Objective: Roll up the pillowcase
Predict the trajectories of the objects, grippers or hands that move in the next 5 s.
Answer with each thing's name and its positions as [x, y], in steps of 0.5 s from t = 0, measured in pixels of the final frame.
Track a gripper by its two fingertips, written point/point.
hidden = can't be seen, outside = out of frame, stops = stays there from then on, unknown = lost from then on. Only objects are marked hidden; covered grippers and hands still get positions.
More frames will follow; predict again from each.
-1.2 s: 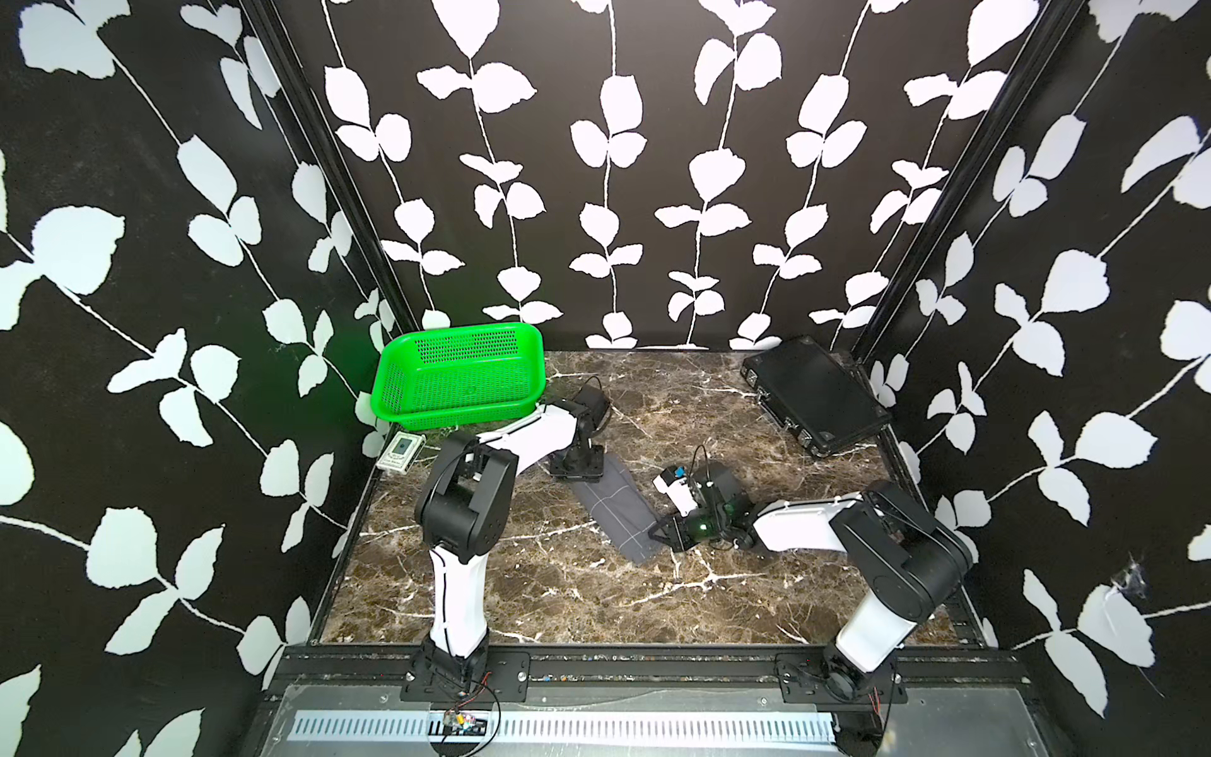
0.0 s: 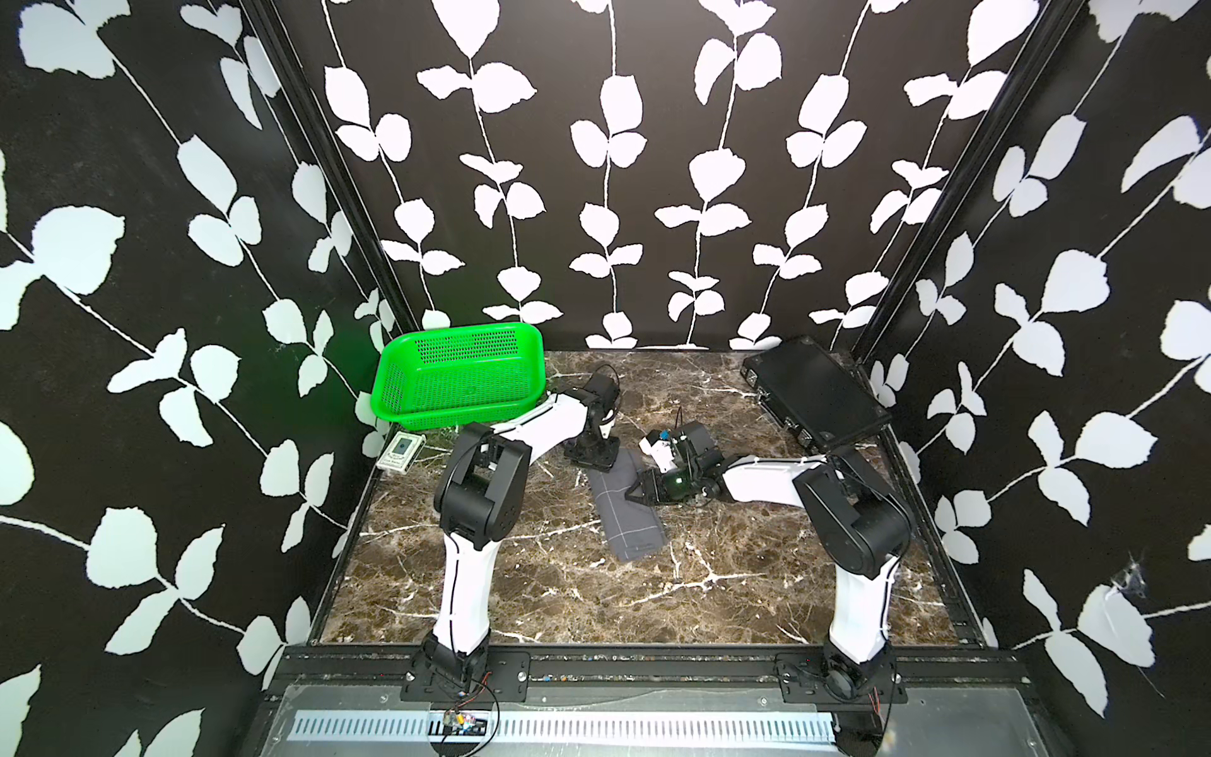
dark grey folded pillowcase: [624, 505] [625, 500] [618, 499] [613, 500] [613, 500] [613, 500] [609, 501] [570, 464] hidden [481, 363] [476, 371]
left gripper: [590, 466]/[609, 469] [601, 461]/[618, 466] [597, 452]/[614, 457] [626, 477]/[641, 482] [648, 502]/[662, 509] [643, 508]/[658, 517] [635, 512]/[652, 521] [605, 477]/[621, 480] [537, 421]/[549, 410] [521, 370]/[525, 374] [512, 360]/[512, 372]
right gripper: [626, 492]/[632, 500] [622, 490]/[628, 498] [626, 484]/[631, 494] [678, 473]/[683, 486] [725, 472]/[731, 488] [736, 476]/[742, 494] [735, 474]/[740, 494] [733, 472]/[738, 491] [732, 465]/[738, 486] [744, 454]/[746, 474] [747, 437]/[747, 460]

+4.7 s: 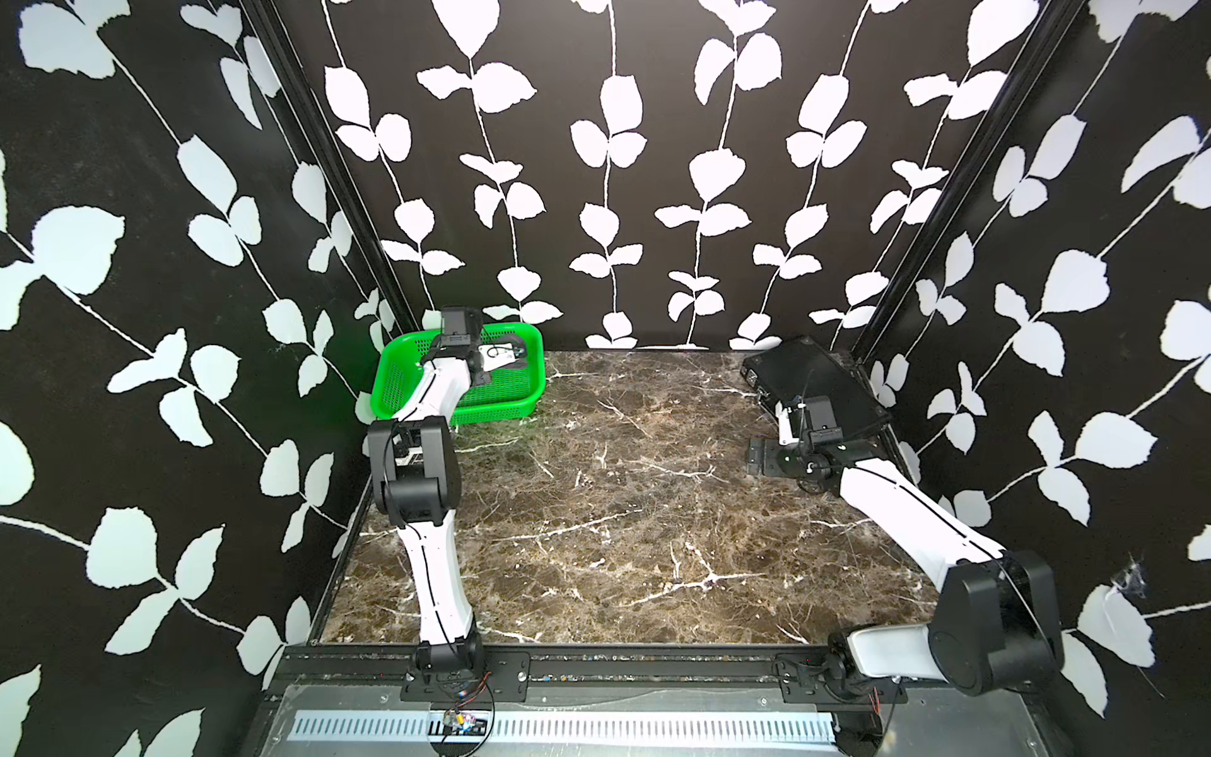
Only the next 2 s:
dark grey folded pillowcase: [481, 363] [473, 377] [475, 378] [472, 386] [469, 388]
left gripper: [520, 350]/[520, 363] [507, 367]/[507, 378] [515, 373]/[515, 386] [507, 367]/[507, 380] [524, 420]/[515, 438]
right gripper: [749, 449]/[749, 469] [745, 430]/[745, 454] [738, 416]/[738, 441] [754, 412]/[754, 436] [763, 435]/[766, 455]

